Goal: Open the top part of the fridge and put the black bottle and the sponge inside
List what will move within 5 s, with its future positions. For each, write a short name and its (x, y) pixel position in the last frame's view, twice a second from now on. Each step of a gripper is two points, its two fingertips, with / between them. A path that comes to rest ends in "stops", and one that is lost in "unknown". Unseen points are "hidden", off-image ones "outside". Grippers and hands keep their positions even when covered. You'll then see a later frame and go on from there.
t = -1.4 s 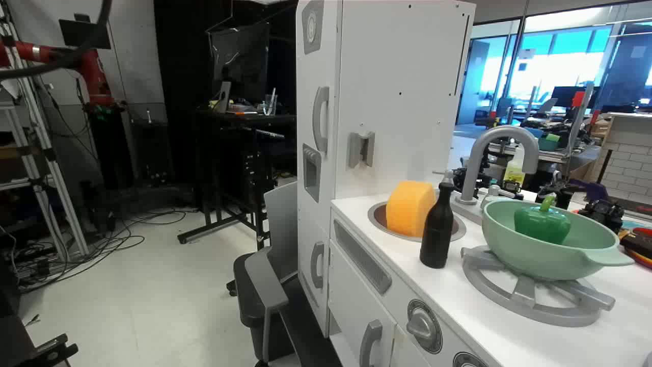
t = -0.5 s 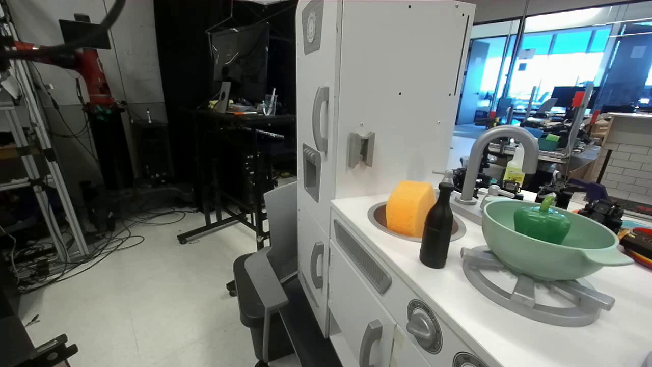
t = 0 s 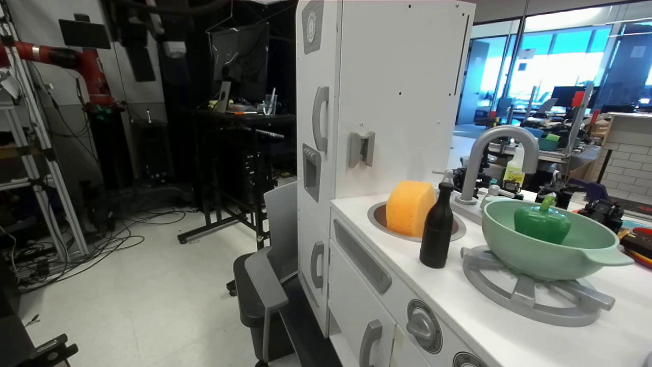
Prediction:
white upper fridge door: (315, 107) (315, 107) (315, 107) (315, 107) (315, 107) (315, 107) (313, 107) (305, 107) (278, 106) (253, 104) (251, 100)
gripper: (178, 82)/(146, 81) (254, 110)/(233, 113) (297, 129)/(278, 128) (317, 126)/(299, 125) (325, 127)/(307, 126) (323, 129)/(311, 128) (324, 132)/(321, 131) (306, 133)/(305, 132) (262, 132)/(263, 132) (205, 141)/(211, 140) (168, 133)/(170, 135)

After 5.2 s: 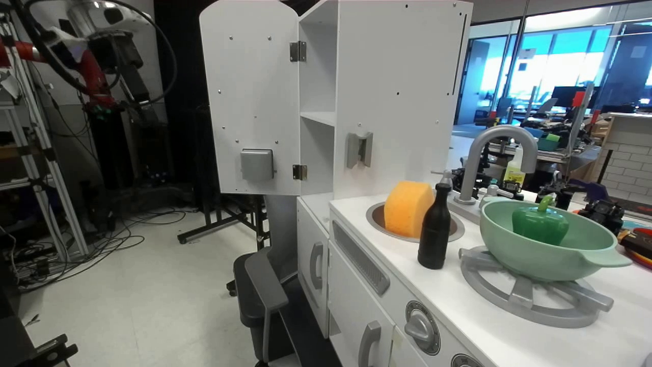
gripper: (154, 120)/(151, 124) (165, 92)/(150, 109) (259, 115)/(222, 134) (396, 200)/(323, 195) (379, 235)/(326, 216) (465, 219)/(393, 203) (506, 222)/(433, 210) (492, 226)/(426, 217) (487, 229)/(422, 221) (470, 228)/(410, 221) (472, 224)/(412, 219)

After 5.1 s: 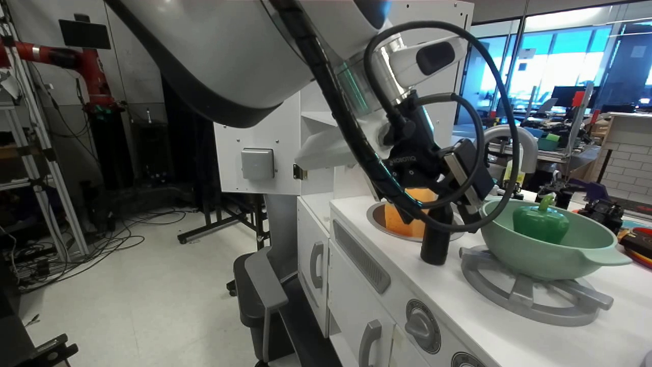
black bottle: (437, 226) (441, 226) (441, 222) (397, 194) (304, 136) (276, 66) (297, 75) (326, 90) (340, 96) (341, 105) (340, 108)
gripper: (474, 226)/(413, 220) (472, 233)/(422, 228) (462, 232)/(440, 230) (419, 208)/(400, 209) (315, 151)/(298, 155) (292, 60)/(278, 67) (311, 82)/(300, 89) (345, 92)/(336, 99) (360, 89)/(341, 106) (358, 86)/(335, 108) (327, 80)/(304, 102)

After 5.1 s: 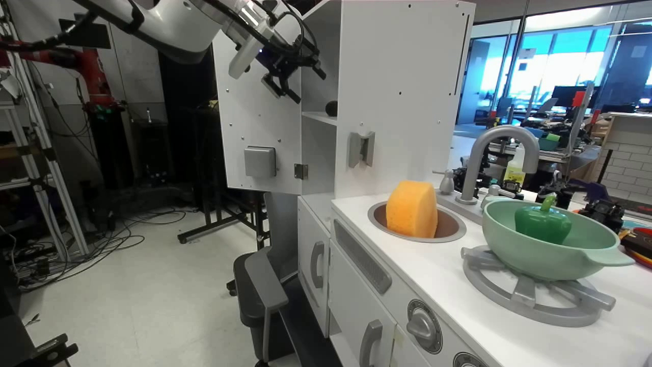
gripper: (323, 78)/(300, 100) (309, 58)/(284, 83) (286, 41)/(253, 65) (283, 7)/(229, 35) (369, 18)/(279, 57) (486, 149)/(380, 160) (453, 173)/(383, 177) (448, 192)/(391, 192) (435, 201)/(387, 199) (443, 205)/(394, 204) (432, 209)/(408, 208)

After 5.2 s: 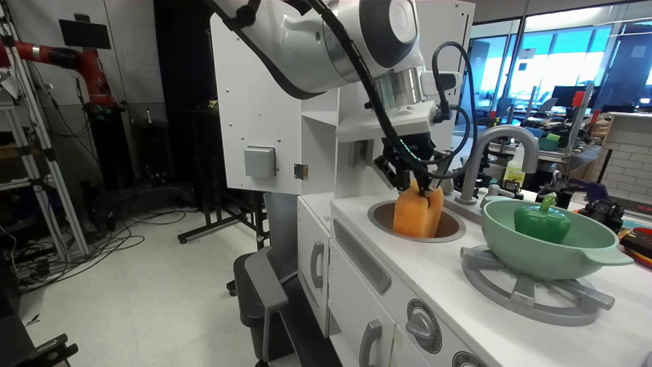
orange sponge: (418, 212) (410, 202) (373, 158) (279, 105) (230, 65) (283, 77) (319, 81) (343, 87) (350, 92) (348, 96) (344, 100)
gripper: (426, 208)/(412, 208) (414, 195)/(409, 195) (394, 144)/(388, 145) (288, 89)/(282, 91) (235, 50)/(231, 53) (283, 64)/(280, 67) (318, 73)/(316, 76) (341, 83)/(339, 85) (350, 81)/(342, 92) (346, 70)/(328, 94) (335, 67)/(316, 93)

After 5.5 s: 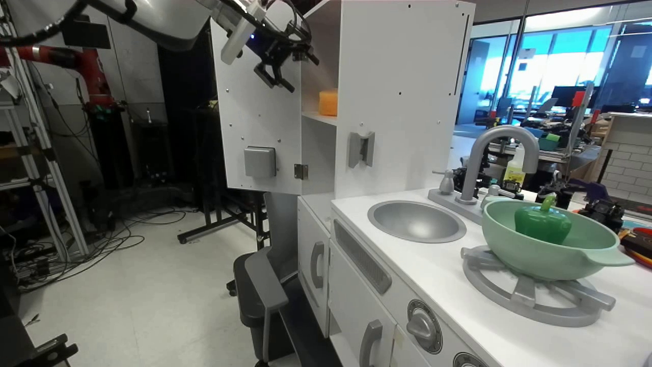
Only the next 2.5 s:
gripper: (317, 63)/(294, 89) (298, 29)/(268, 57) (260, 17)/(221, 43) (203, 16)/(156, 42) outside/(92, 29) outside/(11, 26)

